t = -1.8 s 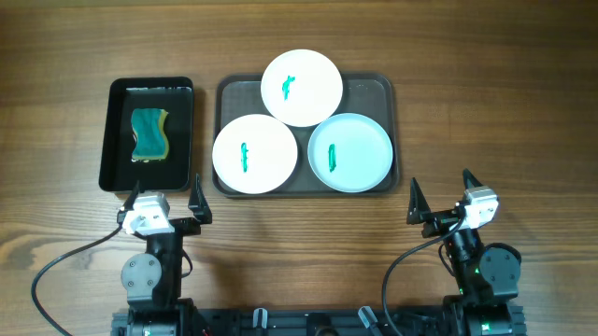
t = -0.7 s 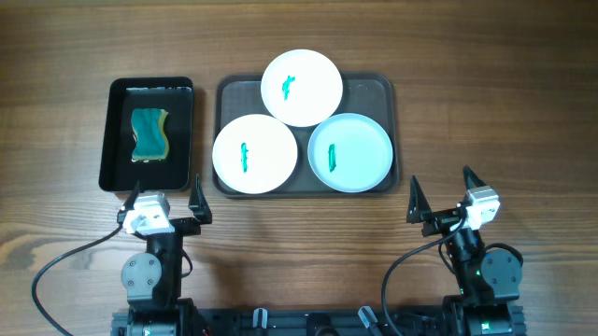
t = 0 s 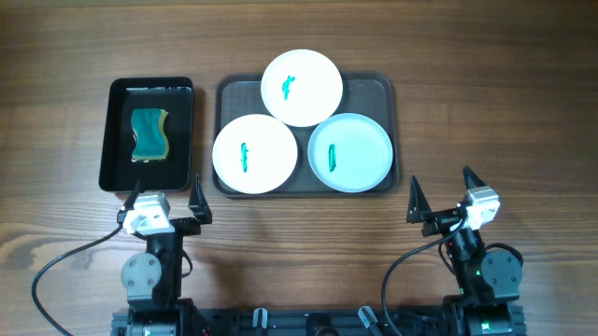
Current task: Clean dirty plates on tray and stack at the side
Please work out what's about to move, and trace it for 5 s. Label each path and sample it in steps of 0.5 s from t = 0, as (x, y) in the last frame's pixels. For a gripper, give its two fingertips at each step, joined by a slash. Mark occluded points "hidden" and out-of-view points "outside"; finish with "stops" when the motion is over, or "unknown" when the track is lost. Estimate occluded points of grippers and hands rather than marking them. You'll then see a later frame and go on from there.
robot's left gripper: (144, 181)/(194, 175) (144, 181)/(194, 175) (144, 181)/(194, 175) (144, 181)/(194, 175) (145, 181)/(194, 176) (146, 182)/(195, 176) (144, 182)/(193, 176) (138, 174)/(188, 168) (128, 163)/(183, 156) (133, 160)/(189, 155) (150, 162)/(203, 159)
robot's right gripper: (414, 177)/(463, 168) (414, 177)/(463, 168) (414, 177)/(463, 168) (414, 177)/(463, 168) (414, 177)/(463, 168) (414, 177)/(463, 168) (417, 175)/(469, 165) (420, 177)/(473, 166) (416, 187)/(469, 170) (410, 172)/(459, 161) (391, 171)/(430, 164)

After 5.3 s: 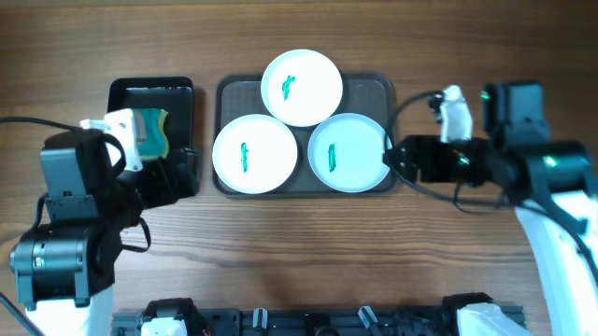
green and yellow sponge: (149, 134) (149, 134) (149, 134) (149, 134) (149, 134) (149, 134) (149, 135) (149, 135) (142, 129) (178, 131) (231, 139)
robot's left gripper: (142, 166)/(195, 155) (128, 174)/(177, 153) (132, 171)/(176, 150) (130, 163)/(175, 142) (118, 160)/(156, 141) (133, 132)/(160, 122) (144, 138)/(157, 133) (150, 134)/(150, 134) (135, 122)/(135, 122) (150, 122)/(150, 122) (236, 142)/(236, 142)
robot's right gripper: (385, 158)/(413, 158) (310, 154)/(324, 155) (289, 157)/(301, 158) (293, 154)/(295, 154) (294, 154)/(294, 154) (294, 153)/(294, 153) (294, 153)/(294, 153) (294, 153)/(294, 153) (293, 154)/(293, 154) (290, 156)/(290, 156) (295, 159)/(295, 159)

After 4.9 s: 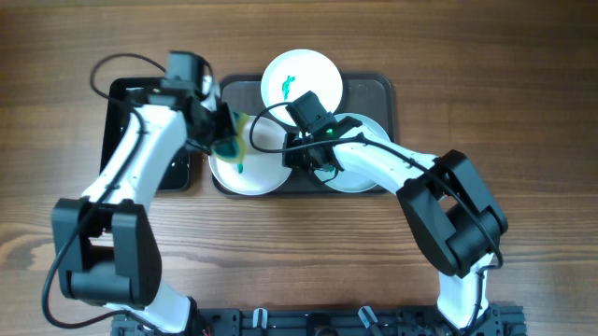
green and yellow sponge: (230, 137) (236, 146) (247, 148) (242, 150) (239, 152) (243, 152) (247, 151) (249, 151) (243, 148) (242, 147) (259, 149)
white plate: (251, 155) (260, 154) (263, 153) (262, 153) (261, 153) (260, 154) (258, 155) (257, 155) (259, 154) stops
robot's left gripper: (224, 132)/(225, 132) (236, 144)/(236, 144) (254, 151)/(254, 151) (261, 154)/(261, 154) (243, 151)/(243, 151) (275, 155)/(275, 155) (259, 143)/(259, 143) (248, 157)/(248, 157) (267, 153)/(267, 153) (232, 147)/(232, 147) (260, 150)/(260, 150)
robot's right gripper: (292, 159)/(292, 159) (301, 158)/(301, 158) (303, 157)/(304, 157) (305, 156)/(305, 156) (303, 156)/(303, 156) (305, 156)/(305, 156) (303, 155)/(304, 155) (299, 158)/(300, 158) (302, 157)/(302, 157) stops

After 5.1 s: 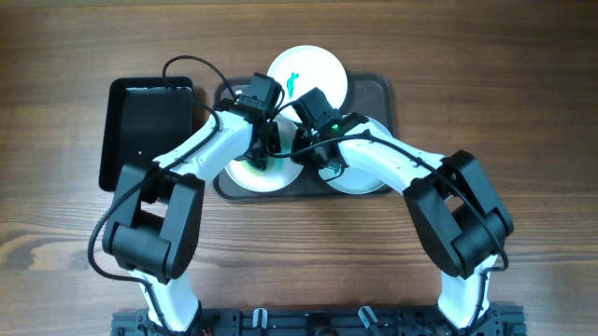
green and yellow sponge: (262, 149) (251, 140) (231, 127) (203, 115) (191, 116) stops
white plate: (263, 153) (263, 150) (263, 152) (267, 153) (282, 135) (276, 103) (281, 105) (278, 130) (363, 107) (445, 120) (447, 128)
robot's left gripper: (261, 149)/(261, 149) (249, 133)/(249, 133) (232, 118)/(232, 118) (197, 113)/(197, 113) (188, 113)/(188, 113) stops
robot's right gripper: (304, 156)/(304, 156) (305, 153)/(305, 153) (301, 158)/(302, 158) (306, 151)/(307, 151) (324, 140)/(324, 140) (307, 108)/(308, 108) (311, 106)/(311, 106) (308, 128)/(308, 128) (418, 114)/(418, 114) (491, 149)/(491, 149) (486, 156)/(488, 159)

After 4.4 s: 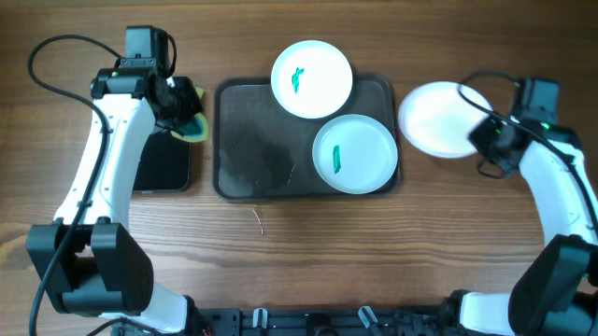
green and yellow sponge: (191, 116) (191, 116) (191, 116) (191, 116) (191, 116) (191, 116) (191, 116) (203, 119) (226, 135) (235, 143) (240, 146)
white plate: (445, 119) (446, 127) (448, 134) stops
white plate: (312, 79) (312, 79) (312, 79) (312, 79) (312, 79) (305, 86) (266, 126) (253, 140) (249, 149) (249, 152) (254, 152)
robot's left gripper: (187, 113)/(187, 113) (187, 113)/(187, 113) (187, 113)/(187, 113) (187, 113)/(187, 113) (187, 113)/(188, 113) (187, 113)/(188, 113) (187, 113)/(187, 113) (196, 115)/(196, 115) (231, 130)/(232, 130) (234, 139)/(234, 139) (240, 145)/(240, 145)
robot's right gripper: (484, 143)/(484, 144) (489, 157)/(489, 158) (467, 145)/(481, 158) (386, 57)/(405, 62) (346, 82)/(359, 84) (342, 89)/(343, 89) (300, 126)/(300, 127) (293, 146)/(294, 146) (287, 150)/(287, 150) (289, 153)/(289, 153) (294, 151)/(294, 151)

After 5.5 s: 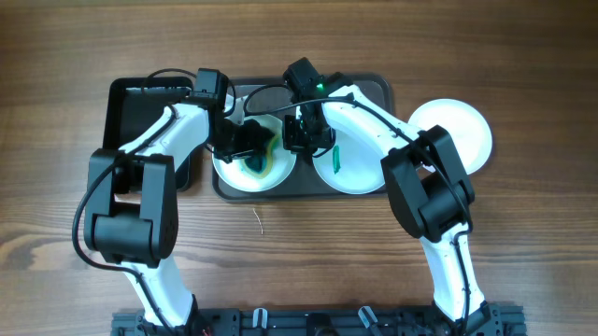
green and yellow sponge: (261, 153) (242, 153) (248, 150) (253, 147) (254, 143) (254, 140) (221, 120) (198, 119) stops
white plate: (254, 152) (249, 153) (251, 151) (251, 149) (251, 149) (251, 148) (258, 149) (272, 122) (286, 95) (280, 101) (274, 125)
robot's left gripper: (264, 152)/(264, 152) (236, 154)/(236, 154) (251, 149)/(251, 149) (238, 142)/(238, 142) (242, 140)/(242, 140) (253, 137)/(253, 137) (220, 110)/(220, 110) (191, 117)/(191, 117) stops
robot's right gripper: (294, 151)/(294, 151) (290, 151)/(290, 151) (291, 151)/(291, 151) (291, 151)/(292, 151) (291, 151)/(292, 151) (292, 151)/(292, 151) (295, 150)/(295, 150) (317, 104)/(318, 104) (315, 87)/(315, 87) (306, 86)/(306, 85) (326, 100)/(326, 100)

